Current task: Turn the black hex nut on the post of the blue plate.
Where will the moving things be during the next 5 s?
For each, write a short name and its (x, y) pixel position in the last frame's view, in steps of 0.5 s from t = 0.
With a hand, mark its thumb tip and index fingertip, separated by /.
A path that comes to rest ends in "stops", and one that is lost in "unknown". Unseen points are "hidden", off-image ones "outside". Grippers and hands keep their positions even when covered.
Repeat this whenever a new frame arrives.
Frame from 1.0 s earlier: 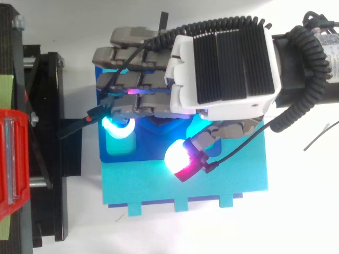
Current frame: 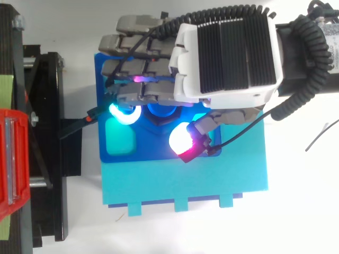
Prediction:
five-fingered robot hand: (179, 141)/(125, 116) (180, 135)/(126, 112) (181, 134)/(126, 109) (183, 136)/(126, 107) (183, 132)/(127, 106) (182, 130)/(127, 105) (182, 130)/(128, 106) (181, 131)/(128, 106) (173, 139)/(122, 110) (169, 142)/(121, 111) (172, 147)/(124, 114)

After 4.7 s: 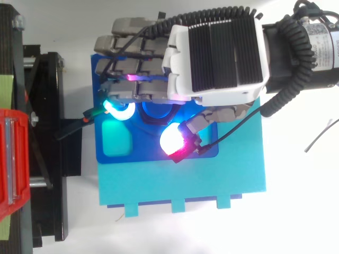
five-fingered robot hand: (169, 142)/(121, 112) (173, 151)/(126, 115) (177, 157)/(129, 114) (221, 152)/(163, 89) (263, 139)/(195, 68) (289, 124)/(211, 58) (315, 108)/(227, 48) (315, 108)/(227, 48) (315, 108)/(227, 48) (315, 108)/(224, 46) (315, 109)/(223, 45)

